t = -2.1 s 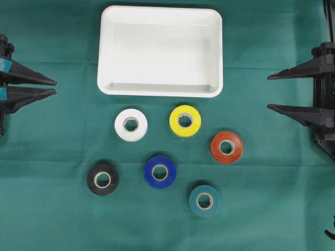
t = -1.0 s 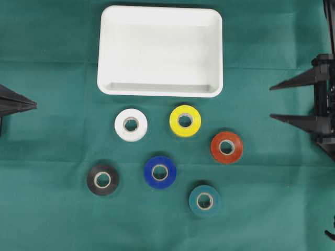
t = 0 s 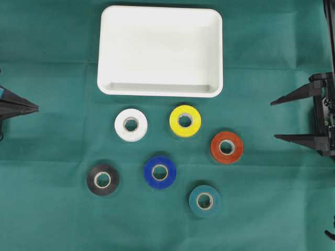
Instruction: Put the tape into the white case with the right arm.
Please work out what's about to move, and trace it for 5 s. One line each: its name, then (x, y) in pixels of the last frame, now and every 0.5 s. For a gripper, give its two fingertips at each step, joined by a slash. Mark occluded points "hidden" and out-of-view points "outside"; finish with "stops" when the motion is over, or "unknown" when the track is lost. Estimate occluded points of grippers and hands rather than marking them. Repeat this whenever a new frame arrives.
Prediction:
yellow tape roll: (185, 121) (185, 121) (185, 121) (185, 121) (185, 121) (185, 121) (185, 121) (185, 121) (185, 120) (186, 116) (186, 106)
robot's right gripper: (280, 140)/(275, 103) (271, 139)/(267, 103) (247, 141)/(242, 105) (209, 150)/(204, 116) (194, 151)/(189, 118) (193, 152)/(188, 121) (191, 150)/(188, 120) (189, 140)/(188, 128) (188, 135)/(188, 131) (191, 131)/(191, 127) (191, 121)/(191, 117)

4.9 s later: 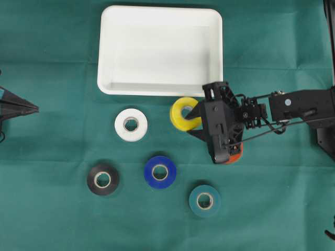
yellow tape roll: (186, 113) (191, 83) (195, 70) (192, 73) stops
robot's right gripper: (191, 127)/(191, 123) (193, 91)/(193, 87) (199, 83)/(200, 79) (196, 92)/(200, 70) (213, 94)/(217, 72) (251, 99)/(255, 76) (256, 112)/(258, 88) (265, 148)/(259, 124) (269, 157)/(262, 133) (255, 171)/(246, 148) (225, 195)/(215, 172)

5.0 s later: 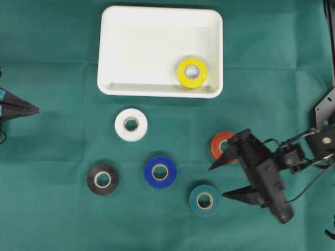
teal tape roll: (205, 201) (205, 201) (205, 201) (204, 200) (203, 198) (204, 195) (204, 192) (196, 172) (187, 127) (189, 75) (193, 42)
robot's right gripper: (226, 194)/(216, 171) (207, 203)/(196, 180) (204, 203)/(195, 181) (203, 198)/(194, 177) (198, 189)/(196, 185) (200, 188)/(198, 184) (202, 184)/(201, 181) (195, 165)/(194, 161) (186, 120)/(186, 117) (191, 65)/(192, 62) (198, 33)/(199, 30)

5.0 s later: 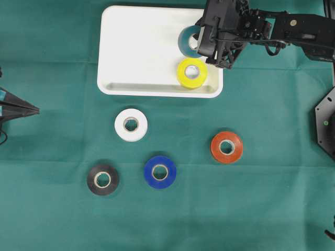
teal tape roll: (193, 42) (189, 35) stops
robot's right gripper: (198, 33)/(199, 30) (195, 43)/(204, 19) (207, 51)/(215, 28) (238, 67)/(246, 43) (250, 79)/(257, 55) (256, 129)/(255, 103) (275, 153)/(268, 127) (272, 158)/(264, 132) (254, 168)/(245, 143) (246, 171)/(237, 145) (243, 171)/(235, 147)

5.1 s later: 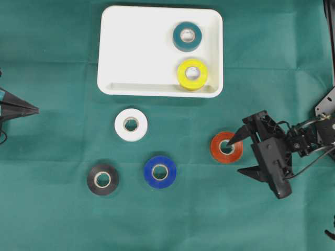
red tape roll: (227, 147) (227, 147) (228, 146) (223, 143) (220, 141) (181, 151) (164, 144) (165, 89) (164, 83) (163, 78) (161, 73)
robot's right gripper: (242, 171)/(234, 146) (237, 170)/(230, 147) (234, 159)/(233, 155) (231, 157)/(229, 153) (228, 155)/(227, 151) (188, 166)/(187, 162) (170, 159)/(170, 155) (167, 103)/(167, 99) (169, 76)/(169, 71) (167, 76)/(168, 71) (165, 85)/(170, 62)

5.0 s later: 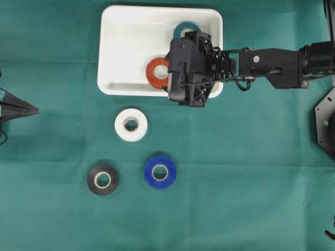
robot's right gripper: (165, 85)/(170, 62) (183, 88)/(188, 65) (216, 95)/(221, 72) (248, 104)/(251, 81) (260, 106)/(264, 83) (265, 137)/(262, 113) (271, 154)/(265, 130) (260, 160)/(252, 136) (219, 175)/(210, 152) (186, 192)/(177, 169) (166, 198)/(157, 175)

